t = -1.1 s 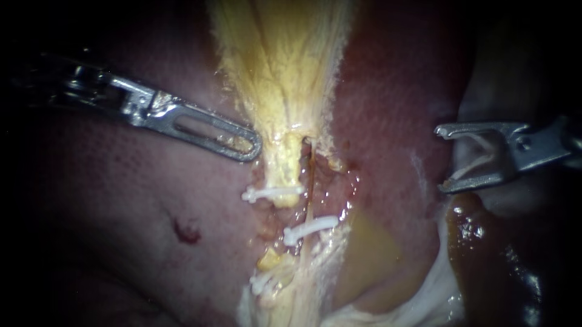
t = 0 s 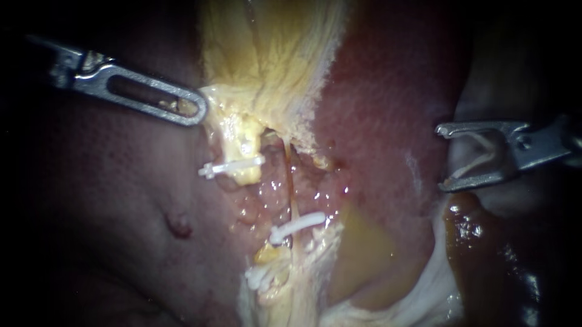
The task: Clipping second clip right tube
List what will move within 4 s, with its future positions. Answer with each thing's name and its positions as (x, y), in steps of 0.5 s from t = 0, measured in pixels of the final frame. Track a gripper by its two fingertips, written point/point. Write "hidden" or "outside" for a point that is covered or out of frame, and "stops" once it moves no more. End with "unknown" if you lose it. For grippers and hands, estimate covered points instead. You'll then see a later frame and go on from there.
white surgical clip: (473, 156) (428, 183) (388, 199) (356, 201) (326, 207) (308, 218) (301, 229) (299, 239) (296, 249)
left gripper: (206, 109)/(203, 113) (209, 111)/(206, 115) (211, 112)/(208, 116) (212, 113)/(209, 117) (213, 114)/(210, 118) stops
right gripper: (438, 130)/(442, 187) (394, 160)/(399, 219) (354, 177)/(359, 233) (323, 183)/(327, 233) (297, 189)/(297, 238) (280, 201)/(280, 249) (271, 212)/(276, 260) (265, 222)/(275, 271) (259, 233)/(274, 282)

